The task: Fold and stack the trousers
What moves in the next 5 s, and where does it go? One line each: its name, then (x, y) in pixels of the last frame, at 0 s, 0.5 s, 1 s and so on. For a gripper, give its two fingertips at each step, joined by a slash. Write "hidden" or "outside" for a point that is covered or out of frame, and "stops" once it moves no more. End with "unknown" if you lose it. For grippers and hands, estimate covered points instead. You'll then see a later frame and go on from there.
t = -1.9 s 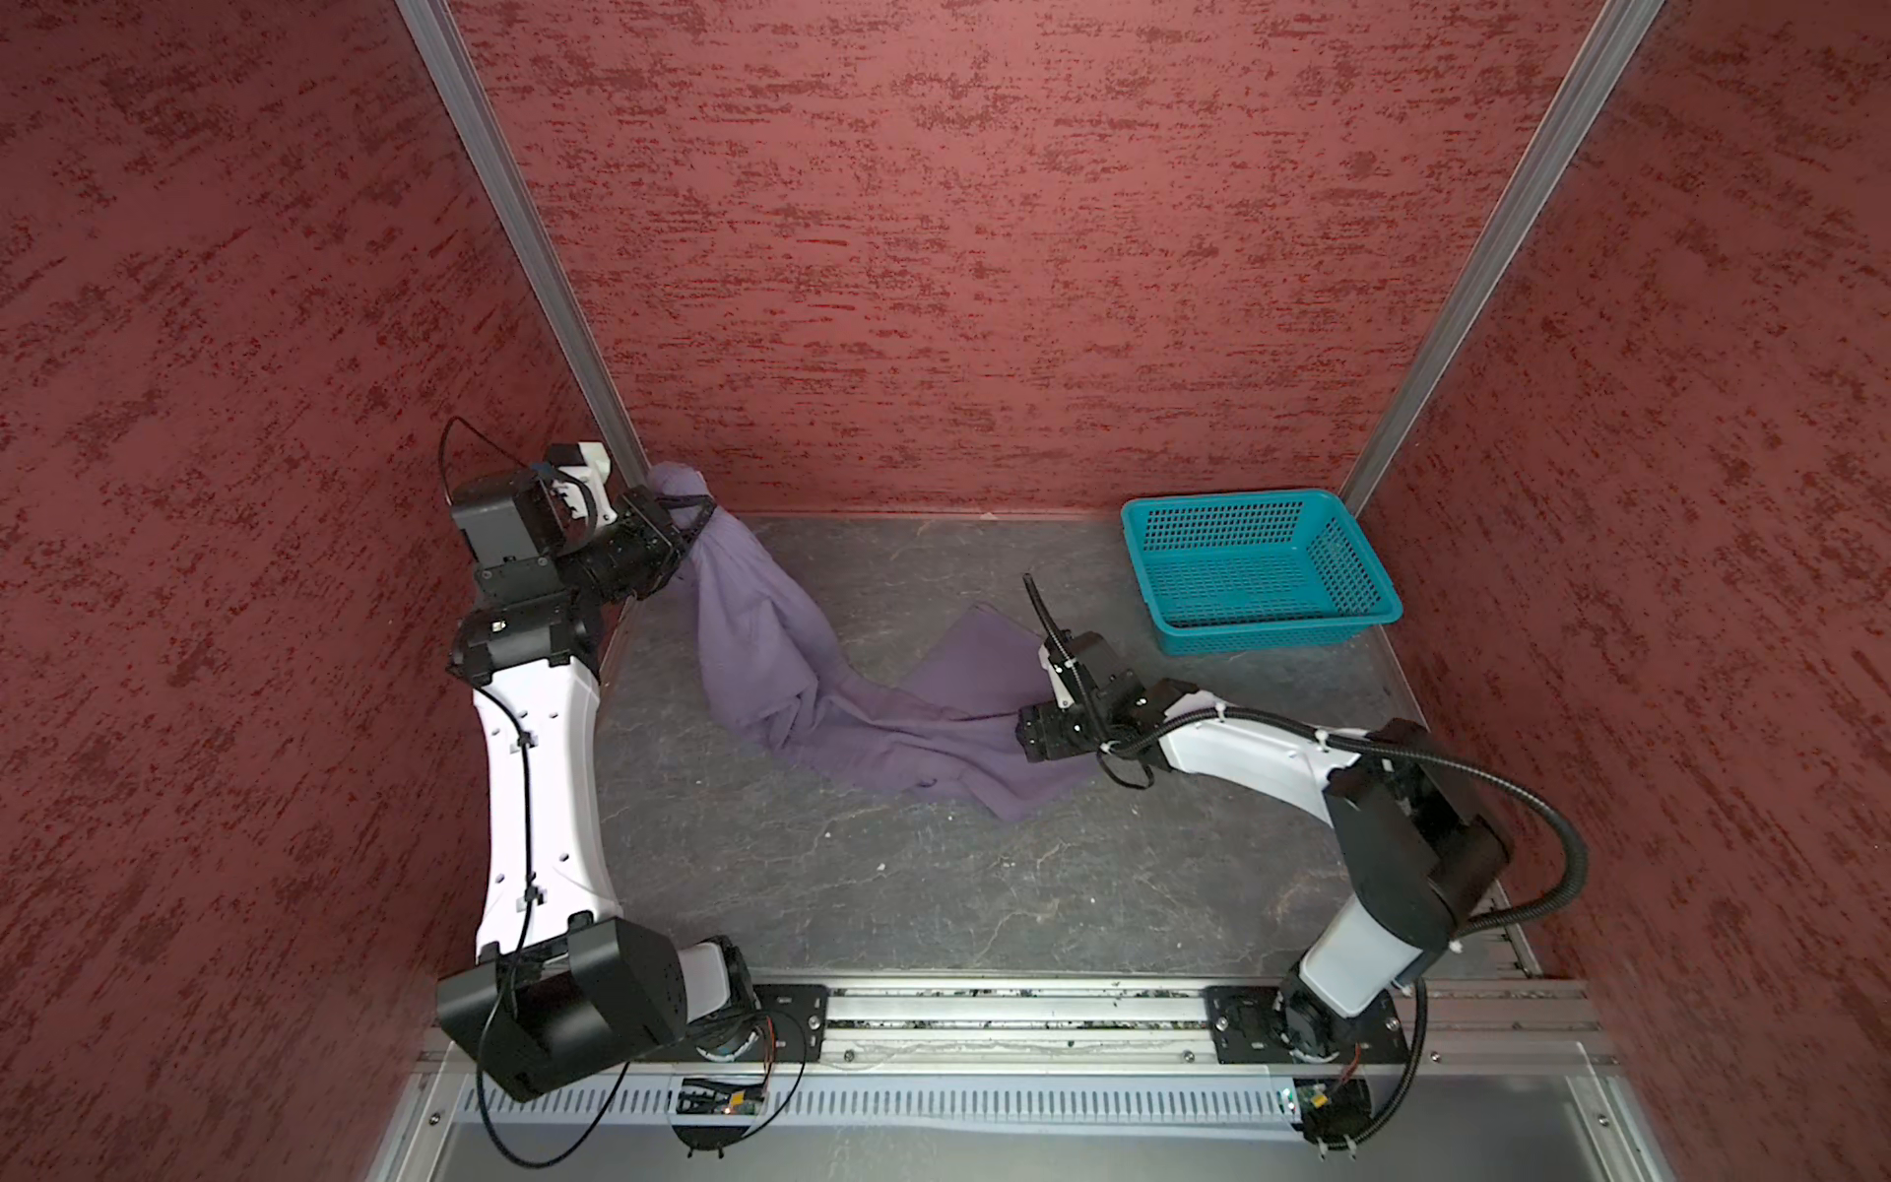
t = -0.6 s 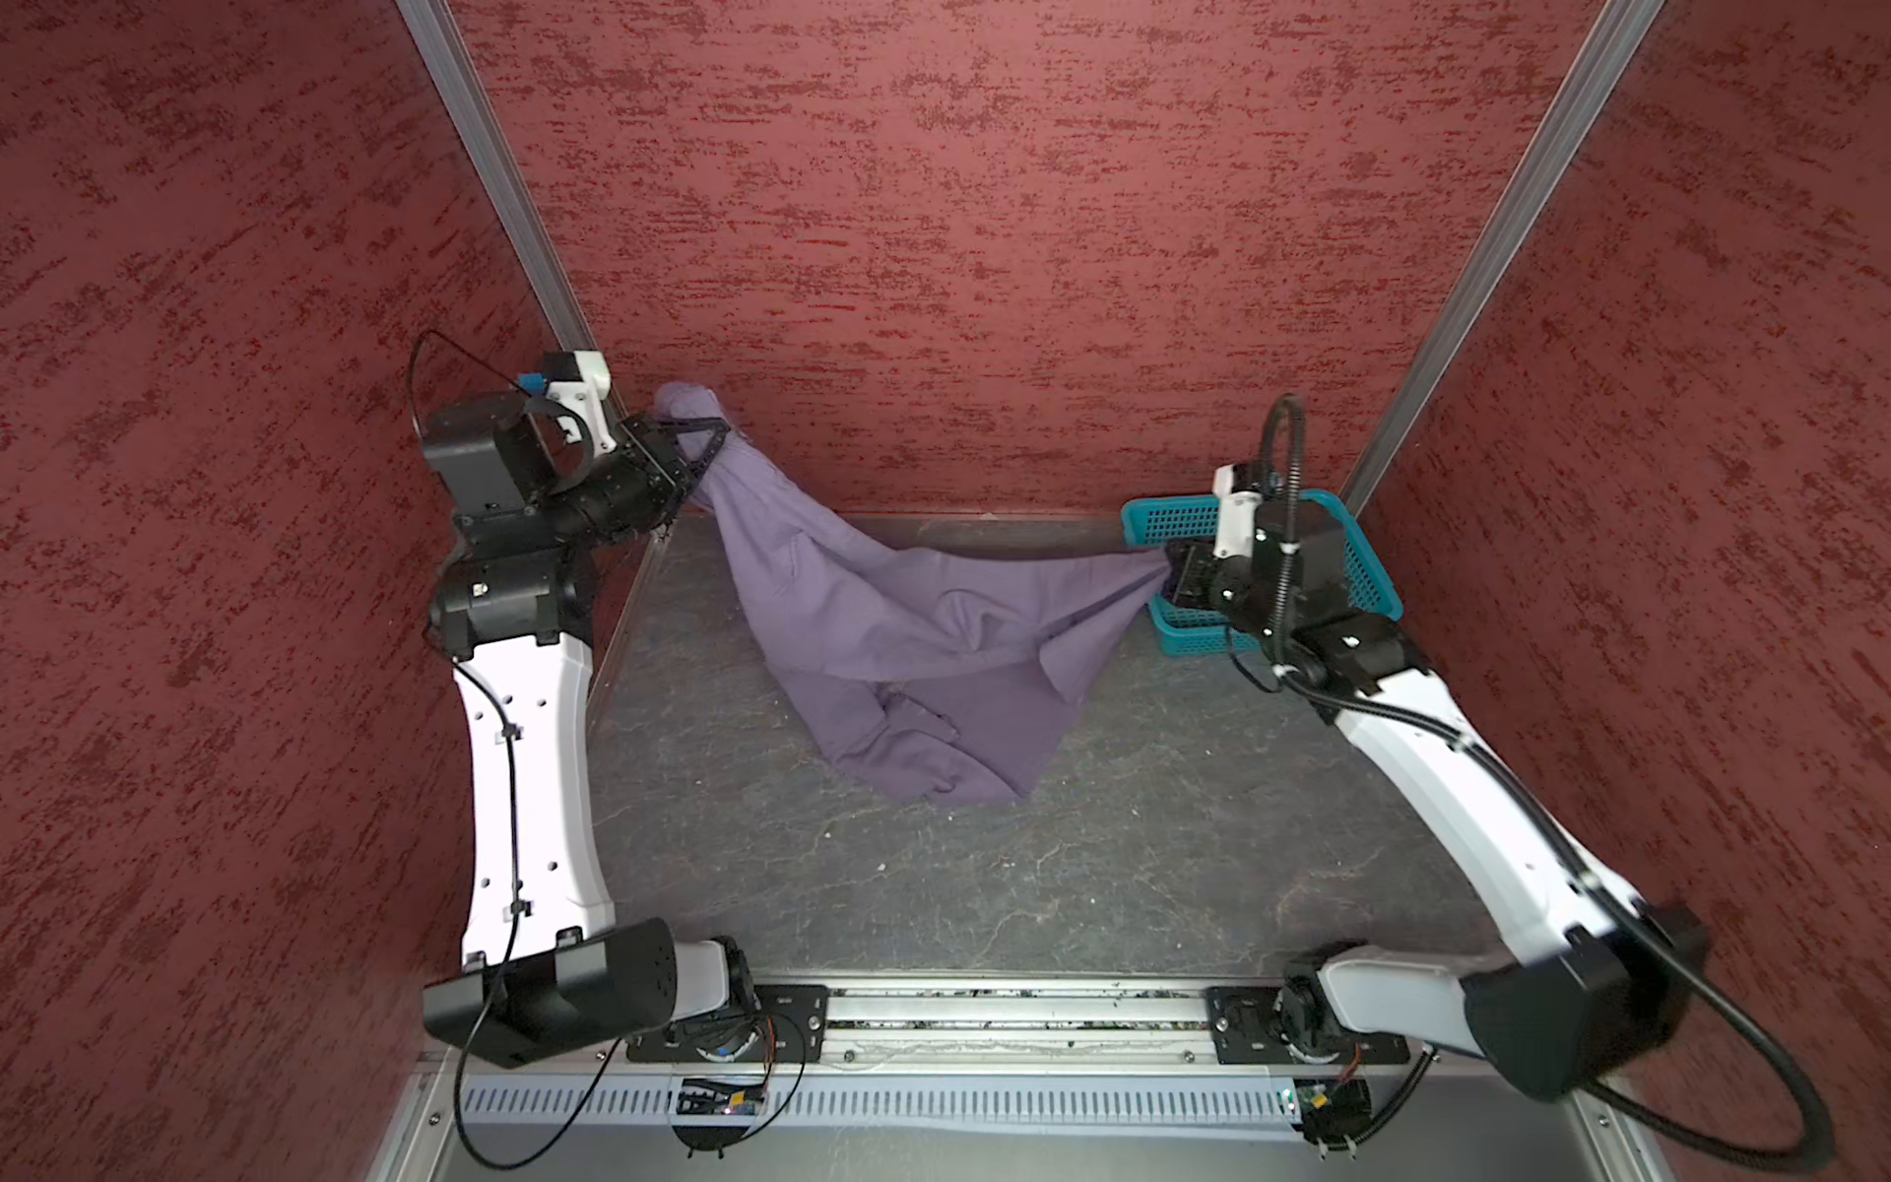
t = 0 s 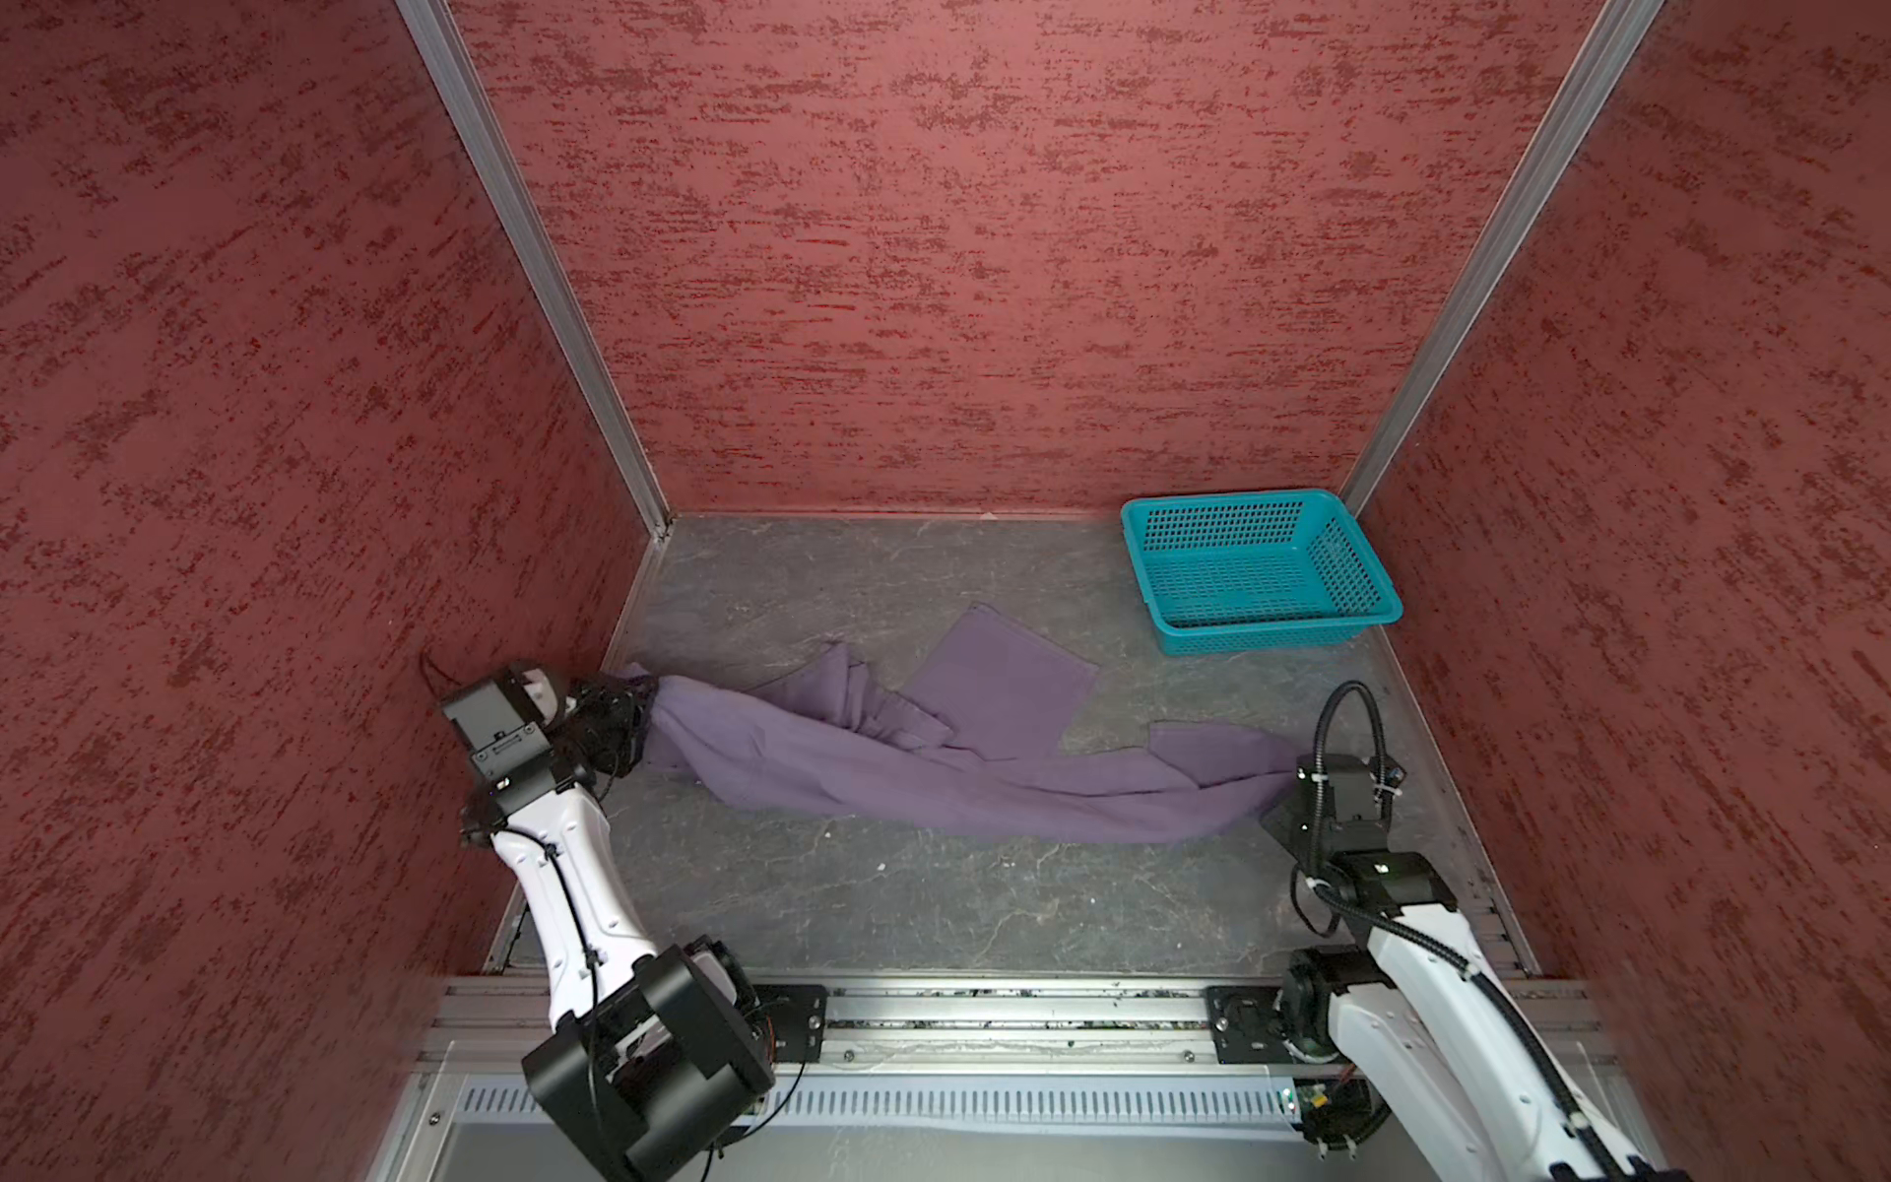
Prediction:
purple trousers: (951, 748) (945, 759) (945, 759) (947, 759) (954, 758) (979, 752) (998, 751) (997, 765) (1005, 771) (1000, 764) (988, 761)
robot's left gripper: (658, 683)/(658, 678) (652, 703)/(652, 698) (655, 708)/(655, 703) (660, 714)/(661, 709) (672, 715)/(672, 710) (677, 715)/(678, 711) (696, 787)/(706, 743) (659, 789)/(672, 714) (690, 751)/(700, 713) (697, 663)/(698, 658) (612, 705)/(622, 666)
robot's right gripper: (1293, 812)/(1296, 814) (1227, 684)/(1268, 705) (1060, 683)/(1115, 676) (1064, 676)/(1108, 672) (1078, 677)/(1080, 677) (1212, 549)/(1215, 550) (1374, 684)/(1377, 686) (1460, 733)/(1461, 735) (1429, 733)/(1431, 736) (1426, 719)/(1427, 722) (1431, 715)/(1432, 718)

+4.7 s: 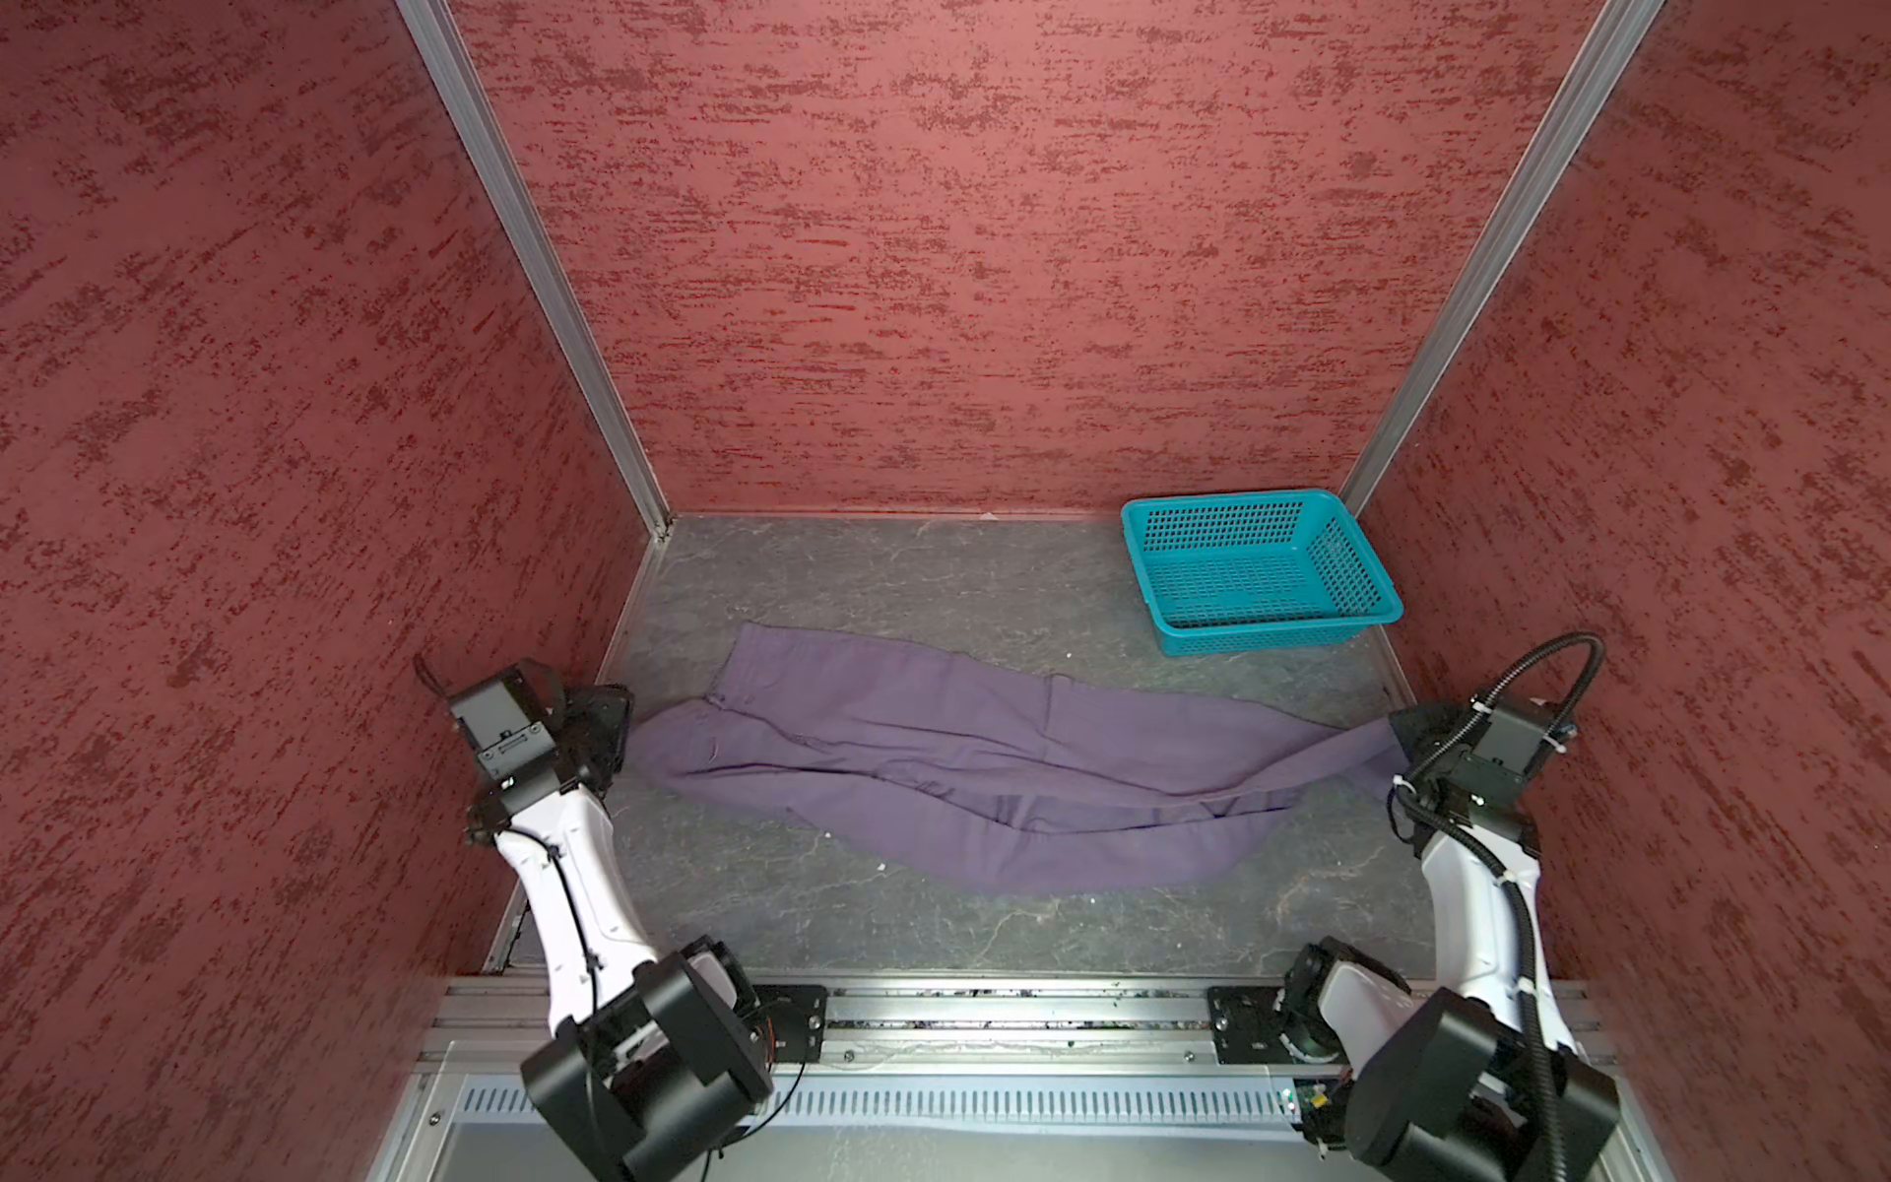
purple trousers: (993, 759) (984, 762) (976, 765) (967, 765) (960, 759) (955, 754) (959, 748) stops
robot's left gripper: (619, 721)/(626, 686) (693, 673)/(729, 610) (755, 659)/(801, 610) (746, 675)/(782, 636) (742, 659)/(748, 652) (733, 659)/(735, 655) (700, 662)/(700, 661) (737, 634)/(784, 591) (739, 654)/(787, 622) (756, 641)/(757, 640) (701, 622)/(702, 622)
robot's right gripper: (1430, 717)/(1431, 720) (1429, 715)/(1430, 718) (1407, 717)/(1408, 719) (1318, 696)/(1319, 698) (1263, 649)/(1264, 650) (1233, 613)/(1235, 615) (1251, 581)/(1252, 582) (1303, 505)/(1305, 506) (1359, 618)/(1360, 620) (1391, 657)/(1392, 659) (1404, 592)/(1405, 594)

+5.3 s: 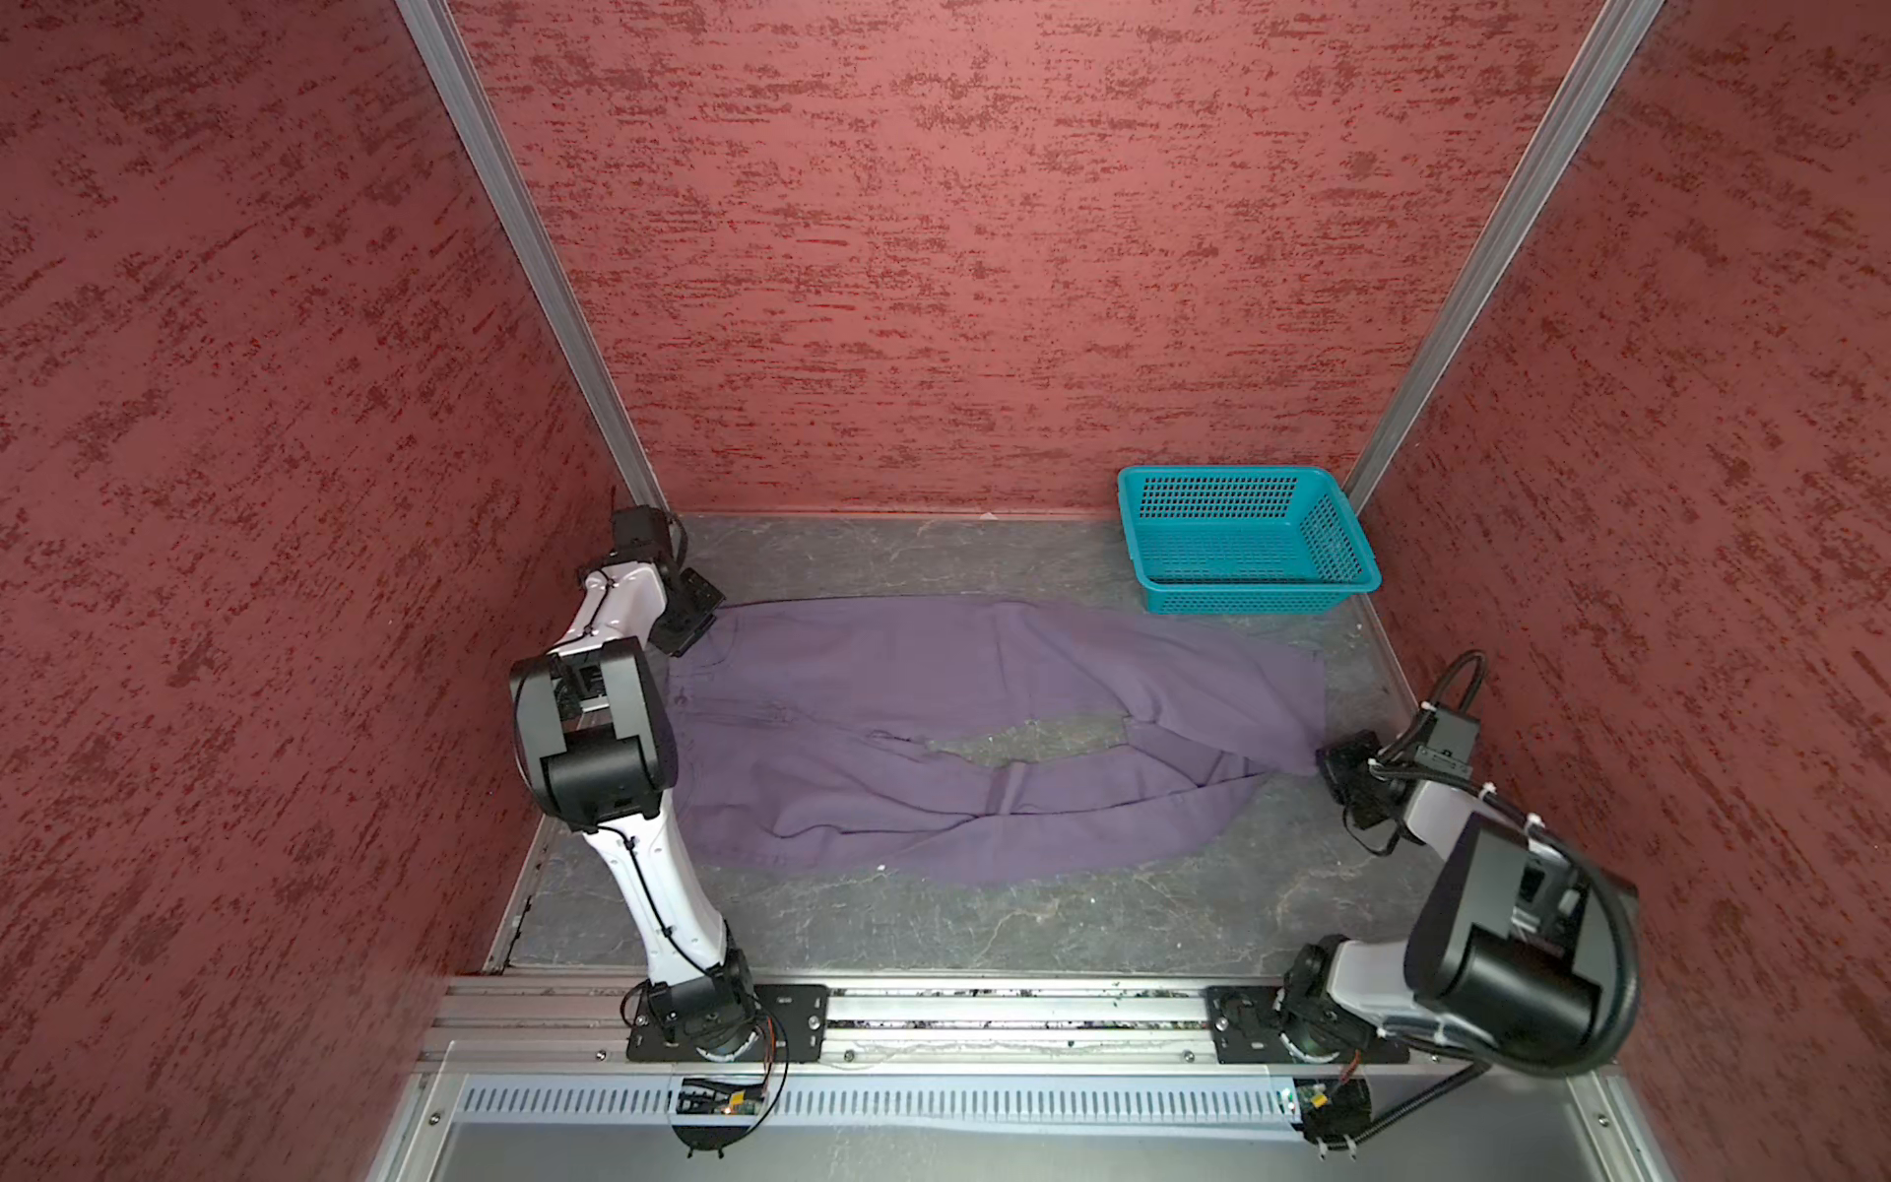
purple trousers: (957, 730) (964, 728) (969, 727) (969, 727) (969, 727) (983, 713) (996, 727) (1017, 743) (1031, 751) stops
robot's left gripper: (705, 626)/(705, 626) (707, 625)/(708, 624) (700, 621)/(723, 597) (763, 641)/(809, 609) (715, 725)/(763, 682) (714, 757)/(760, 704) (706, 756)/(752, 699) (695, 777)/(742, 714) (703, 808)/(745, 743) (681, 825)/(715, 754) (661, 812)/(695, 740)
robot's right gripper: (1322, 757)/(1323, 760) (1375, 666)/(1376, 668) (1363, 684)/(1387, 723) (1265, 739)/(1305, 771) (1262, 773)/(1268, 778) (1353, 685)/(1354, 686) (1385, 751)/(1394, 757) (1403, 755)/(1419, 769) (1372, 736)/(1392, 755) (1339, 783)/(1382, 834) (1348, 776)/(1375, 817)

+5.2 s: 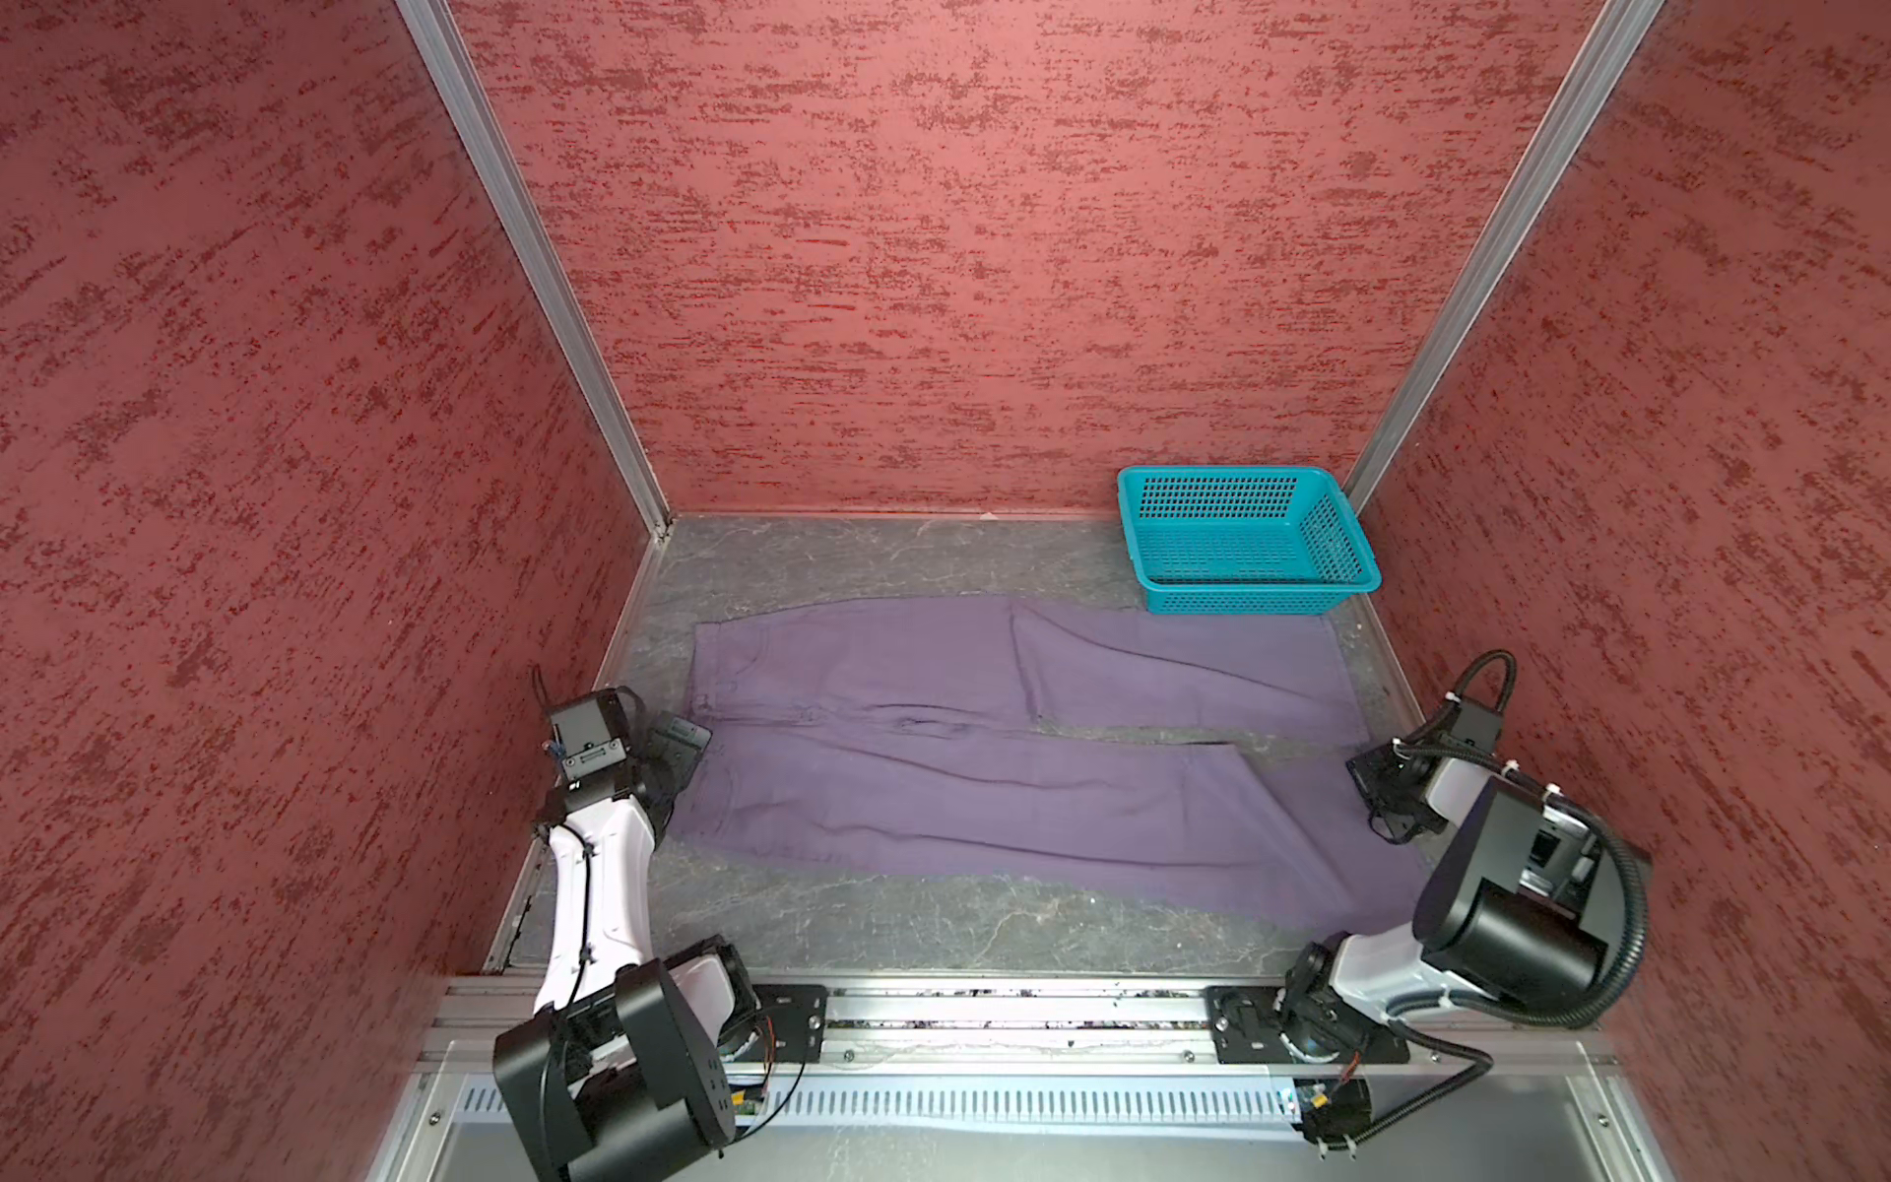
robot's left gripper: (661, 807)/(696, 735) (674, 803)/(712, 732) (683, 781)/(718, 713) (691, 779)/(726, 711) (706, 759)/(744, 695) (728, 686)/(765, 630) (714, 694)/(749, 638) (668, 702)/(707, 645) (689, 667)/(738, 613) (694, 717)/(737, 661) (690, 715)/(733, 659)
robot's right gripper: (1364, 787)/(1365, 788) (1421, 754)/(1421, 755) (1329, 777)/(1329, 778) (1380, 793)/(1380, 793) (1379, 740)/(1380, 741) (1323, 714)/(1324, 715) (1350, 722)/(1351, 724) (1330, 723)/(1332, 725) (1294, 696)/(1296, 698) (1299, 717)/(1300, 718) (1320, 718)/(1320, 718)

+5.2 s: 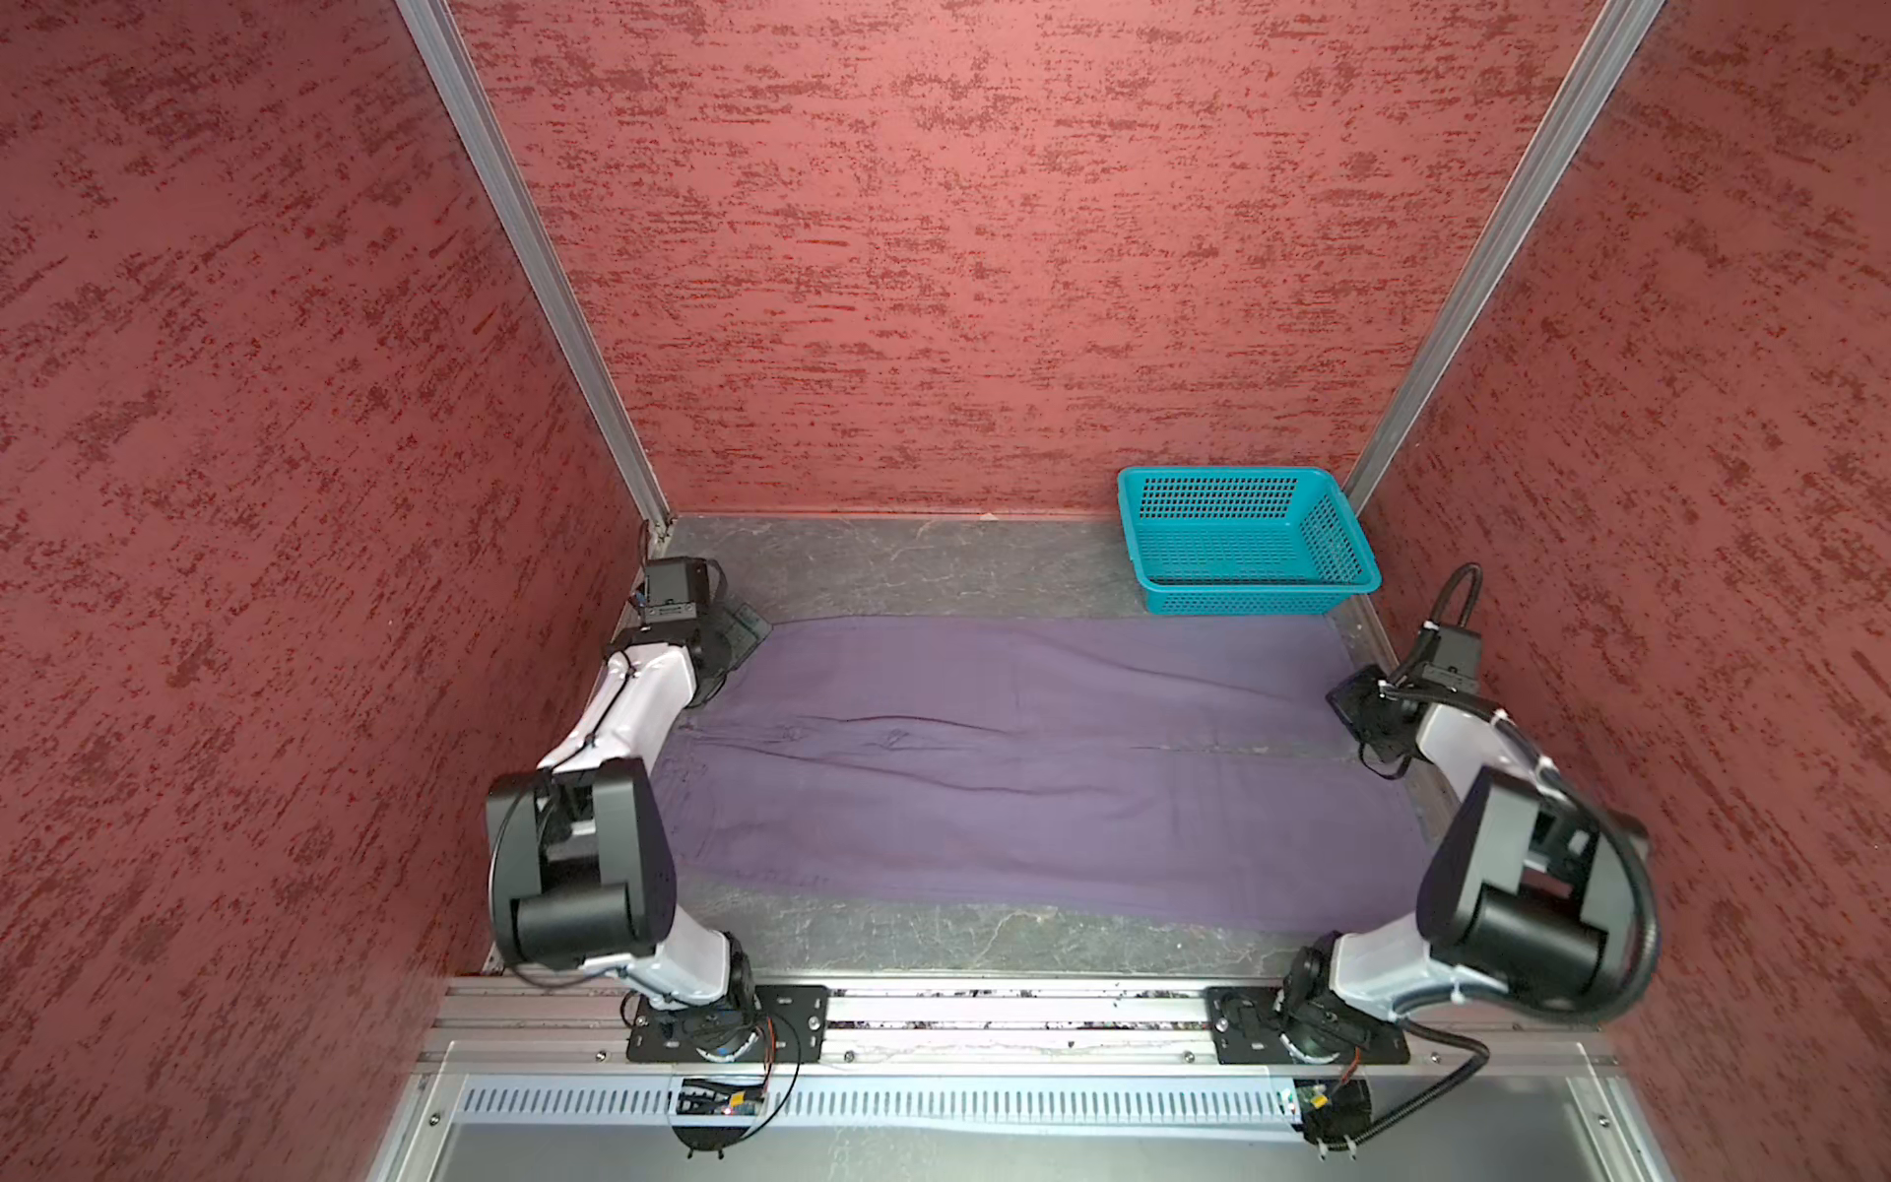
purple trousers: (1043, 768) (1043, 768) (1043, 768) (1043, 768) (1043, 768) (1042, 768) (1040, 768) (1039, 768) (1037, 768) (1030, 761) (1005, 733)
robot's left gripper: (702, 681)/(751, 627) (716, 721)/(767, 665) (728, 751)/(775, 694) (737, 752)/(783, 696) (737, 758)/(782, 702) (734, 758)/(778, 701) (688, 797)/(737, 730) (658, 910)/(676, 825) (644, 876)/(655, 801) (639, 827)/(639, 823) (566, 772)/(565, 769)
robot's right gripper: (1343, 706)/(1345, 709) (1337, 747)/(1380, 810) (1416, 812)/(1448, 894) (1425, 874)/(1440, 952) (1440, 896)/(1445, 954) (1446, 900)/(1446, 901) (1437, 869)/(1438, 872) (1408, 863)/(1409, 865) (1405, 861)/(1405, 864) (1425, 854)/(1425, 857) (1452, 808)/(1452, 811)

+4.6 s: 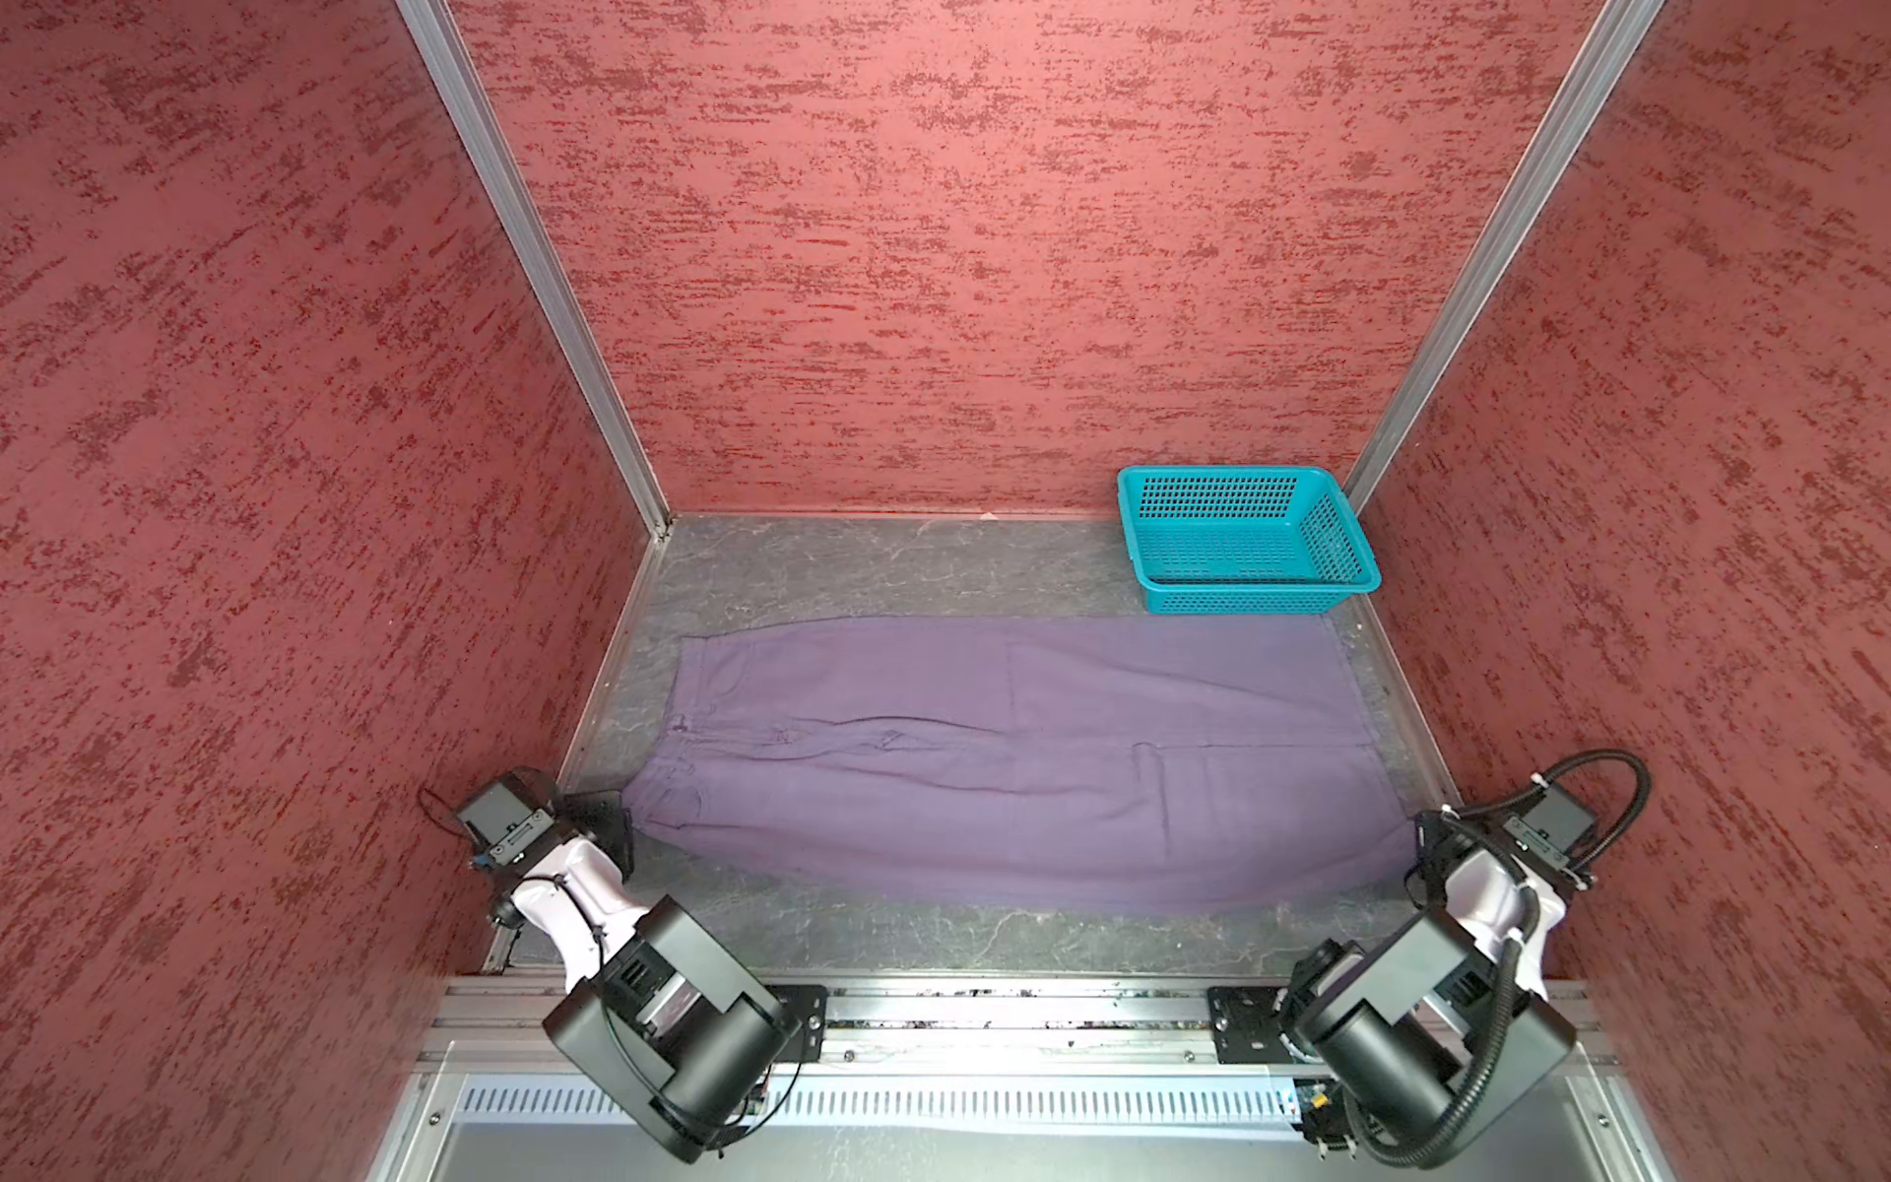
purple trousers: (1028, 759) (999, 727) (999, 697) stops
robot's left gripper: (621, 819)/(621, 816) (569, 764)/(568, 761) (585, 677)/(585, 673) (597, 671)/(597, 667) (592, 661)/(593, 657) (567, 665)/(568, 661) (571, 670)/(571, 666) (571, 671)/(572, 668) (581, 675)/(582, 672) (610, 669)/(611, 666) (619, 643)/(620, 640)
robot's right gripper: (1431, 847)/(1431, 850) (1453, 803)/(1453, 806) (1468, 690)/(1468, 693) (1440, 676)/(1441, 679) (1459, 663)/(1460, 665) (1486, 656)/(1487, 659) (1477, 662)/(1478, 665) (1485, 671)/(1486, 674) (1472, 694)/(1473, 696) (1446, 700)/(1447, 703) (1421, 656)/(1422, 658)

